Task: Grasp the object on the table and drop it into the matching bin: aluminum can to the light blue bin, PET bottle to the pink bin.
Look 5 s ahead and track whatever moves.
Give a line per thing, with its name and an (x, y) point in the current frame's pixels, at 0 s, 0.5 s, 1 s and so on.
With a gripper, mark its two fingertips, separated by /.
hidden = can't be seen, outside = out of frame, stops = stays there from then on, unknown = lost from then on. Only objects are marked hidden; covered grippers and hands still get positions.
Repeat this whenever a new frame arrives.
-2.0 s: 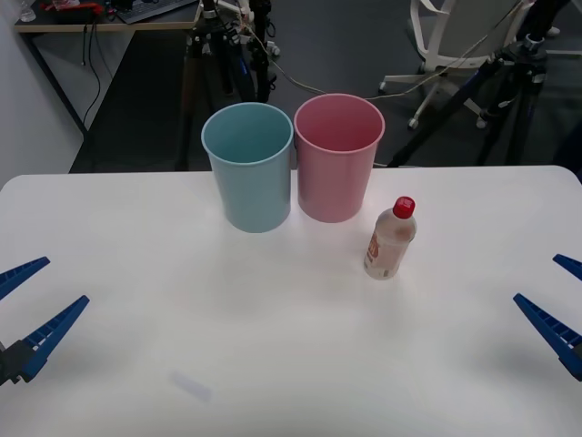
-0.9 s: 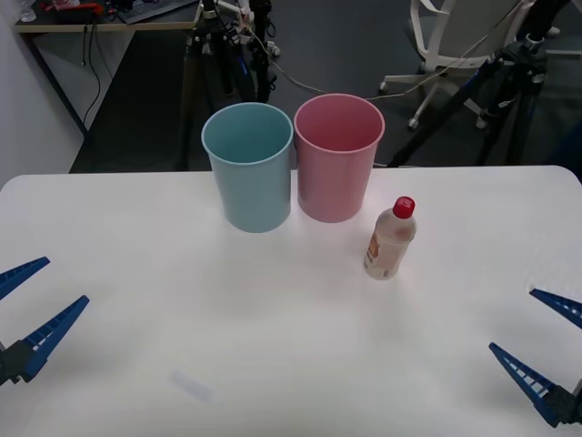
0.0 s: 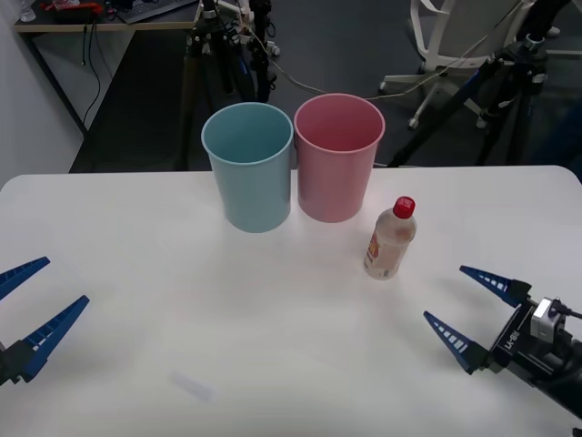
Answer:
plastic bottle with red cap: (390, 240) (390, 240) (390, 240) (390, 240) (390, 240) (394, 237) (393, 234) (409, 237) (443, 250) (467, 225) (484, 160)
right gripper: (425, 313)/(461, 268) (403, 292)/(438, 251) (385, 269)/(423, 234) (367, 255)/(405, 223) (360, 242)/(402, 211) (368, 233)/(399, 216) (372, 232)/(397, 219) (388, 235)/(412, 222) (417, 250)/(444, 235) (436, 227)/(468, 212) (450, 163)/(484, 149)

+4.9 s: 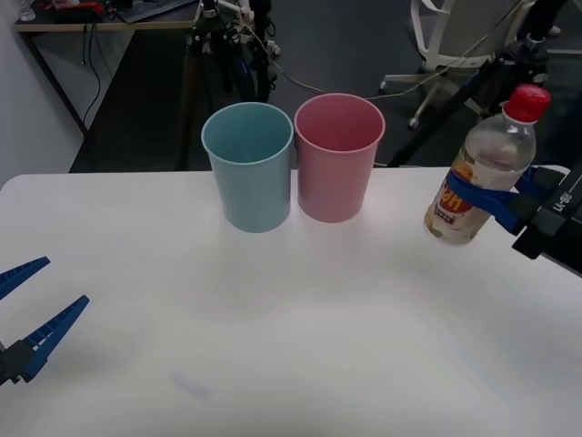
plastic bottle with red cap: (484, 170) (488, 97) (446, 75) (400, 56) (364, 53) (355, 90) (346, 127) (345, 144) (340, 158) (337, 168) (337, 169)
right gripper: (450, 173)/(484, 159) (453, 96)/(488, 83) (414, 75)/(447, 62) (372, 59)/(402, 45) (337, 47)/(368, 32) (322, 47)/(362, 31) (308, 47)/(356, 29) (301, 44)/(354, 26) (307, 47)/(364, 28) (335, 57)/(392, 34) (369, 94)/(424, 68)

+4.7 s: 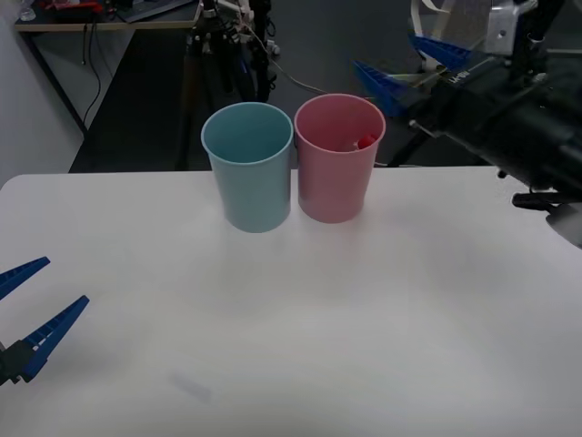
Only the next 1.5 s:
right gripper: (354, 63)/(410, 37) (382, 122)/(435, 96) (410, 181)/(461, 154) (433, 229)/(481, 201)

